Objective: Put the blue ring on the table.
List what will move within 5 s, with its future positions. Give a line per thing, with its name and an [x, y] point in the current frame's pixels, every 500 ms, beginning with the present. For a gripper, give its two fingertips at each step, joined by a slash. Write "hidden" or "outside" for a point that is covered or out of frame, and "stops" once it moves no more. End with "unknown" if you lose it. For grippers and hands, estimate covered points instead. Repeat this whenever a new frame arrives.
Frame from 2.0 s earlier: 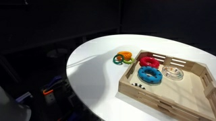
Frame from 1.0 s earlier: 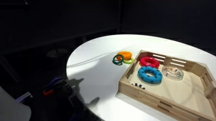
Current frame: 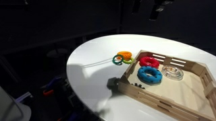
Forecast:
gripper: [152, 20]/[136, 15] [152, 21]/[135, 15] [159, 25]/[142, 18] [171, 47]/[152, 37] [170, 69]/[152, 56] [168, 82]/[151, 67] [164, 89]/[149, 74] [162, 91]/[149, 76] [157, 87]/[152, 82] [156, 86]/[155, 85] [162, 85]/[155, 77]

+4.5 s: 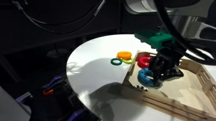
blue ring: [150, 77] [149, 75] [148, 75] [148, 75] [148, 75] [149, 75] [150, 76] [152, 73] [151, 65] [147, 57] [135, 53]
gripper: [156, 86]/[155, 85] [162, 85]/[155, 78] [171, 82]/[155, 67] [171, 82]/[155, 67] [168, 85]/[153, 70] [163, 88]/[151, 73] [158, 87]/[152, 79] [157, 83]/[153, 78] [159, 74]/[155, 69] [154, 65]/[150, 61] [140, 59]/[137, 56]

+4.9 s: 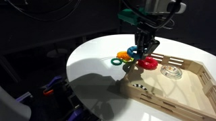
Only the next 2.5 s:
blue ring: [136, 53] [128, 52] [124, 53] [123, 55] [122, 57] [122, 57]
black and white striped ring: [139, 89] [139, 89] [139, 89] [139, 89] [140, 90] [144, 91]
gripper: [142, 60]/[139, 56] [132, 58]/[129, 54] [129, 59]/[125, 56] [128, 61]/[125, 58] [129, 63]/[123, 57] [132, 63]/[123, 54]

